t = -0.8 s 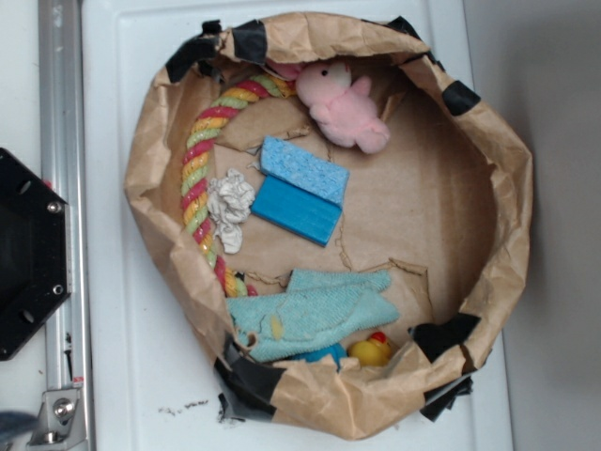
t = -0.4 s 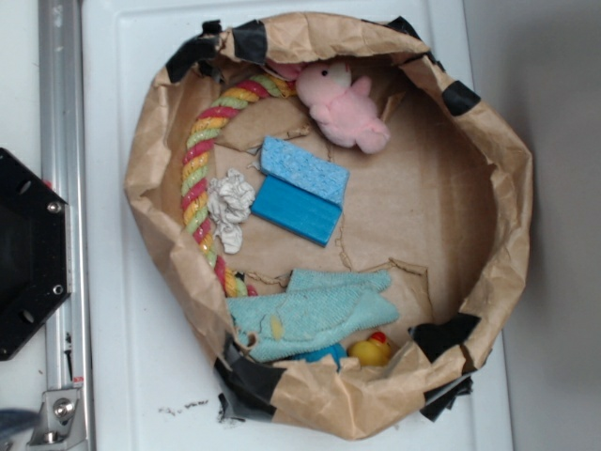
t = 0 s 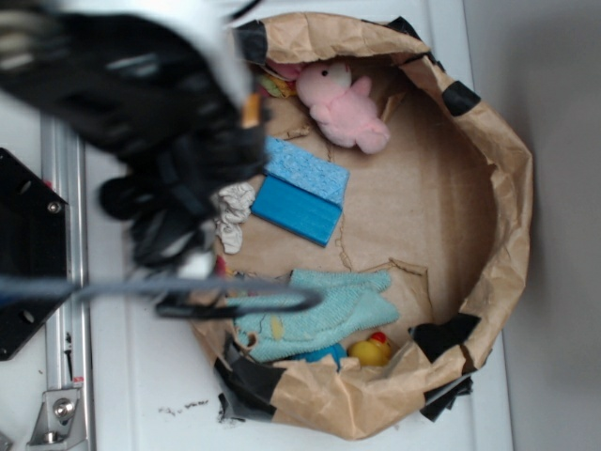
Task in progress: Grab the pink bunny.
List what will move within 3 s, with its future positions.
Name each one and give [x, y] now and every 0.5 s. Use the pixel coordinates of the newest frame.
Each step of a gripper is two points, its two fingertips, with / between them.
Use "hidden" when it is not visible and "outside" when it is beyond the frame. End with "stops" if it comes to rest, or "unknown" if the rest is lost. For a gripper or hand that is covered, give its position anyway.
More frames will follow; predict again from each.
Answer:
pink plush bunny: [338, 105] [340, 101] [343, 97] [345, 93] [344, 94] stops
black robot gripper: [225, 169]/[263, 127] [258, 152]/[297, 113] [290, 135]/[330, 99] [322, 118]/[364, 85] [329, 117]/[371, 85] [329, 119]/[372, 88] [329, 120]/[372, 90]

